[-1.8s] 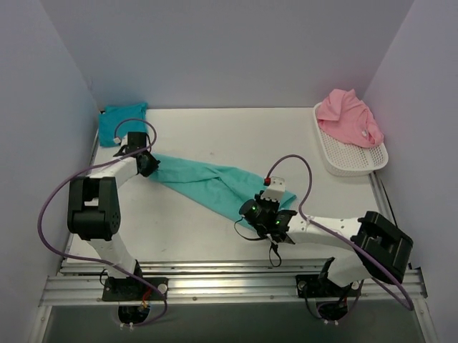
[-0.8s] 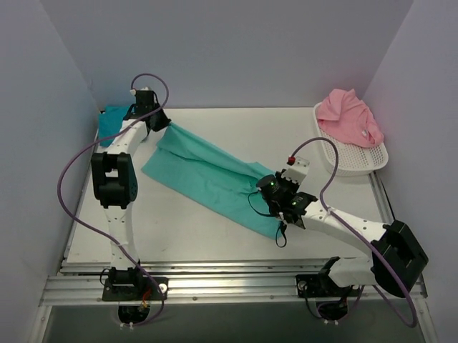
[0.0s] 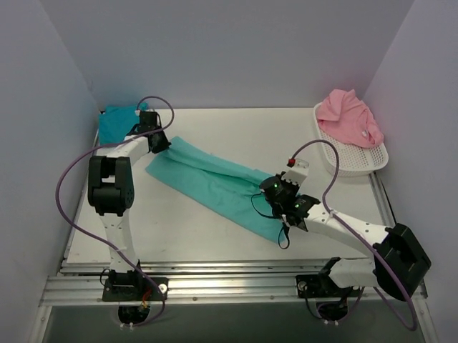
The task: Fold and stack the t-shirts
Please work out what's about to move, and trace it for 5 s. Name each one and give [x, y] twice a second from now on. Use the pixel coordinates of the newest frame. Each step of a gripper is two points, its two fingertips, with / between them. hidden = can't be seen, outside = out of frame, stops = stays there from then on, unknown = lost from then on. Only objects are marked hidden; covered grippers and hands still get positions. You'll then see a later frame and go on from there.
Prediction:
mint green t-shirt: [218, 186] [222, 189] [223, 189] [223, 189] [223, 189] [223, 189] [223, 189] [223, 189] [221, 186] [215, 178] [198, 168]
robot's left gripper: [167, 147]/[167, 147] [162, 151]/[162, 151] [160, 155]/[160, 155] [148, 163]/[163, 155] [136, 145]/[151, 135] [230, 142]/[245, 144] [266, 177]/[272, 180] [276, 189]/[276, 189] [274, 201]/[274, 201] [270, 181]/[270, 181] [233, 145]/[233, 145]
robot's right gripper: [278, 186]/[280, 187] [273, 201]/[274, 201] [273, 217]/[274, 217] [257, 222]/[282, 230] [254, 222]/[280, 231] [266, 202]/[293, 214] [272, 198]/[300, 209] [275, 197]/[303, 209] [279, 194]/[306, 206] [283, 191]/[310, 204] [289, 190]/[316, 204]

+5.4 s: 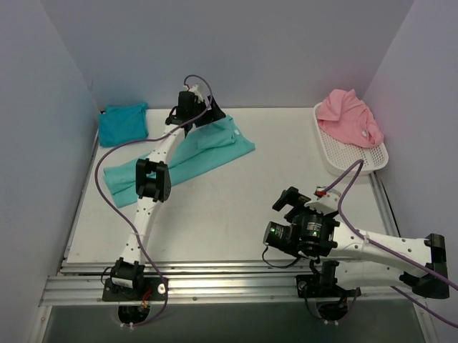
mint green t-shirt: [180, 159] [180, 159] [180, 159] [180, 159] [180, 159] [180, 159] [180, 159] [187, 162] [208, 168] [233, 172] [242, 174]
robot's left gripper: [211, 120]/[225, 115] [168, 58]/[189, 52] [134, 126]/[158, 119] [129, 141]/[154, 132] [129, 145]/[153, 136] [128, 145]/[153, 136] [124, 145]/[149, 136] [126, 146]/[151, 137] [136, 149]/[161, 141] [161, 158]/[185, 152] [167, 170]/[190, 164]
robot's right gripper: [285, 191]/[313, 204] [250, 184]/[278, 193] [178, 180]/[204, 181] [151, 189]/[174, 189] [142, 186]/[164, 188] [154, 188]/[158, 188] [156, 189]/[157, 189] [173, 193]/[174, 193] [216, 196]/[217, 196] [256, 195]/[257, 196] [257, 187]/[267, 193]

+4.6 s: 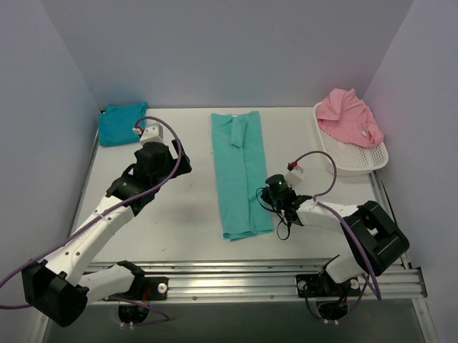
robot's left gripper: [164, 165]/[188, 159] [167, 170]/[191, 163] [195, 205]/[218, 202] [213, 233]/[234, 230] [227, 239]/[245, 236] [230, 239]/[246, 236] [228, 237]/[241, 234] [234, 236]/[240, 235] [237, 234]/[237, 234] [231, 227]/[231, 227] [230, 205]/[230, 205]
robot's right gripper: [264, 191]/[265, 192] [252, 188]/[264, 193] [259, 182]/[276, 190] [269, 210]/[286, 218] [267, 225]/[280, 232] [268, 227]/[281, 234] [264, 224]/[273, 230] [273, 230]/[274, 231] [273, 231]/[274, 232] [274, 228]/[275, 228] [266, 209]/[267, 210]

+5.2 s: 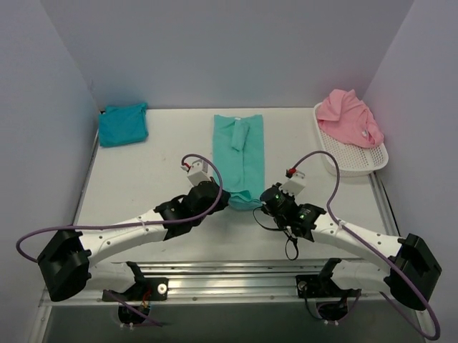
mint green t-shirt: [239, 161] [238, 159] [238, 156] [239, 151] [238, 149] [237, 147] [237, 145] [231, 145] [224, 146] stops
robot's left gripper: [228, 193]/[228, 193] [220, 180]/[220, 180] [225, 166]/[225, 166] [228, 151]/[228, 151] [227, 155]/[227, 155] [221, 153]/[221, 153] [213, 153]/[228, 145] [204, 145]/[220, 138] [191, 138]/[208, 132] [187, 169]/[204, 161] [177, 169]/[194, 159]
robot's right gripper: [266, 199]/[267, 200] [259, 179]/[261, 180] [255, 169]/[256, 169] [264, 162]/[265, 163] [261, 157]/[262, 158] [258, 149]/[259, 150] [248, 142]/[267, 152] [252, 124]/[273, 135] [260, 152]/[282, 162] [244, 159]/[265, 167] [231, 144]/[249, 150]

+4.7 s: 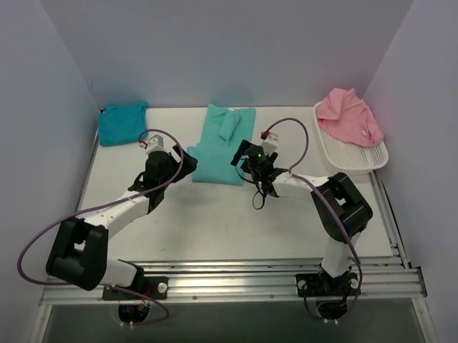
mint green t-shirt: [223, 146] [223, 146] [223, 146] [223, 146] [223, 146] [225, 147] [229, 147] [234, 147] [237, 148] [243, 150] [245, 150]
robot's right gripper: [236, 156]/[256, 164] [227, 141]/[245, 147] [227, 147]/[243, 152] [231, 149]/[237, 151] [234, 150]/[235, 150] [239, 152]/[240, 152] [247, 149]/[249, 149] [257, 153]/[258, 154] [259, 157]/[260, 158] [254, 147]/[273, 161] [256, 126]/[278, 141]

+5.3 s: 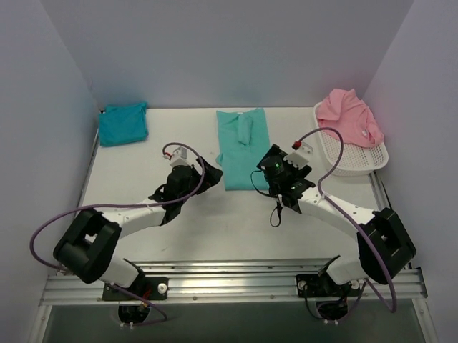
mint green t-shirt: [245, 150] [245, 150] [245, 150] [245, 150] [242, 146] [240, 147] [239, 147] [235, 150] [237, 168] [238, 178] [237, 174]
robot's left gripper: [205, 181]/[222, 172] [224, 192]/[237, 182] [228, 192]/[239, 182] [225, 192]/[236, 183] [225, 191]/[235, 183] [216, 186]/[226, 178] [223, 180]/[227, 177] [223, 187]/[223, 187] [227, 199]/[227, 199] [216, 183]/[217, 183] [215, 158]/[215, 158]
robot's right gripper: [267, 160]/[289, 173] [269, 178]/[289, 191] [264, 185]/[280, 195] [263, 182]/[277, 190] [263, 179]/[270, 183] [266, 179]/[267, 181] [265, 179]/[267, 180] [264, 184]/[265, 185] [260, 204]/[261, 204] [264, 186]/[266, 186] [261, 159]/[263, 160]

